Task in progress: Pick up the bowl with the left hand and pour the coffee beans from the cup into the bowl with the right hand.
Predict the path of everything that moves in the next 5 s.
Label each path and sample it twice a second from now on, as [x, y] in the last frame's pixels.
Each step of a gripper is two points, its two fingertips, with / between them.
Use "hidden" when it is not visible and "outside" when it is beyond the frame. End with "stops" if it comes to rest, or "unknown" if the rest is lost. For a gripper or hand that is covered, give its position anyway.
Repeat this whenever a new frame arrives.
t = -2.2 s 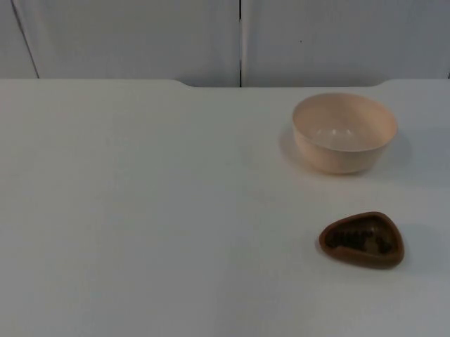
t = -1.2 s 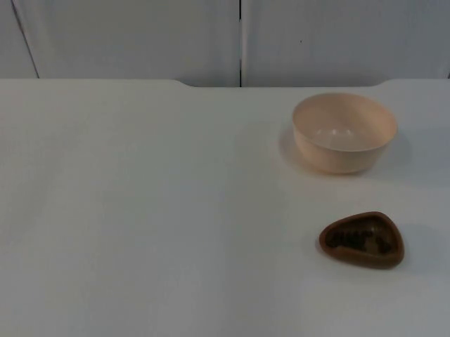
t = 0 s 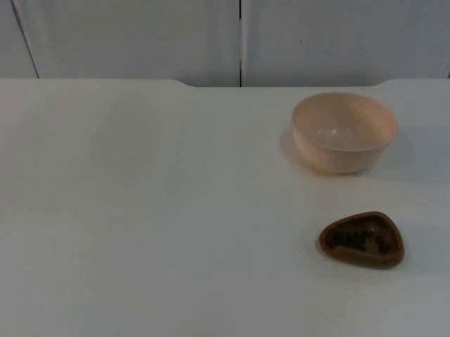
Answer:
robot's left gripper: outside [236, 6]/outside [246, 57]/[308, 48] [251, 82]/[309, 69] [255, 101]/[312, 91] [260, 111]/[314, 102] [261, 114]/[314, 112] [265, 111]/[318, 111] [266, 118]/[318, 119] [269, 122]/[320, 122] [284, 120]/[305, 120]

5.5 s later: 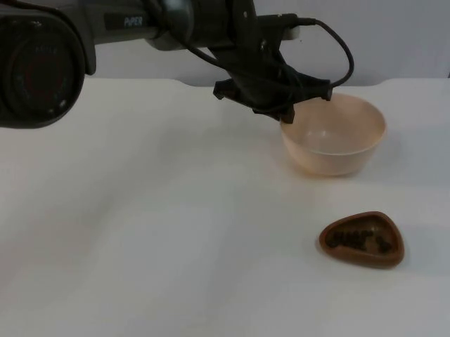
pale pink bowl: [333, 134] [335, 98] [322, 94] [293, 117] [252, 156] [226, 187] [230, 209] [240, 230] [240, 239] stops
robot's left gripper: [294, 119]/[295, 119] [295, 78]/[296, 77] [274, 76]/[276, 76] [252, 89]/[253, 89] [201, 127]/[202, 127] [165, 161]/[166, 162] [192, 184]/[193, 184] [186, 189]/[188, 190] [186, 190]/[187, 191] [183, 197]/[185, 198] [184, 196]/[185, 197]

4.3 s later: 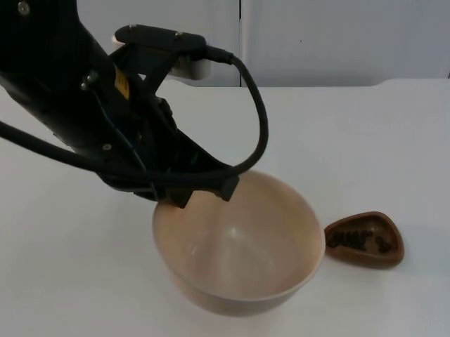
robot's right gripper: outside outside outside outside outside [421, 167]/outside [388, 201]/outside [375, 225]/[431, 218] [373, 222]/[413, 218] [371, 243]/[409, 238] [380, 237]/[391, 236]

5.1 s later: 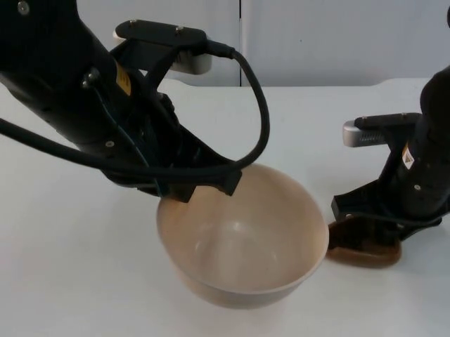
brown wooden cup: [361, 240] [372, 220] [412, 144] [440, 77] [442, 54] [402, 80] [341, 127] [337, 102] [335, 72] [333, 42] [314, 48]
coffee beans: [353, 241] [357, 225] [394, 150] [432, 84] [433, 61] [382, 94] [316, 143] [313, 118] [307, 93] [302, 69] [284, 90]
robot's right gripper: [379, 236]/[390, 235] [390, 222]/[400, 221] [429, 144]/[441, 143] outside outside [439, 56]/outside [356, 101]/[369, 95] [352, 59]/[364, 50] [371, 18]/[384, 8] outside outside

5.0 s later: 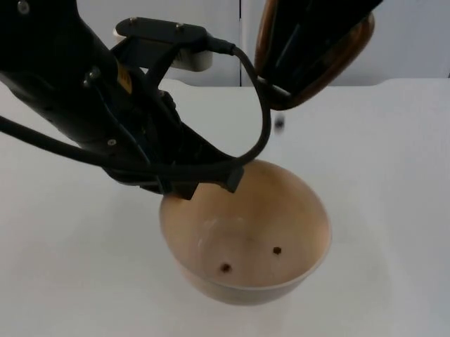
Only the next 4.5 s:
pale pink bowl: [245, 232] [245, 232] [245, 232] [246, 230] [246, 231] [245, 232] [245, 232] [245, 232] [245, 232] [226, 215]
brown wooden cup: [314, 48] [309, 39] [304, 28] [302, 24] [307, 38] [331, 76] [348, 95] [336, 109] [338, 104] [346, 96]
coffee beans: [284, 90] [277, 110] [240, 265] [244, 265] [243, 266] [243, 266] [243, 267] [243, 267] [243, 267] [229, 250]
robot's right gripper: outside outside outside outside outside [331, 33]/[339, 20] [357, 46]/[367, 36] [351, 74]/[361, 68] [350, 80]/[360, 77] [360, 77]/[369, 74]

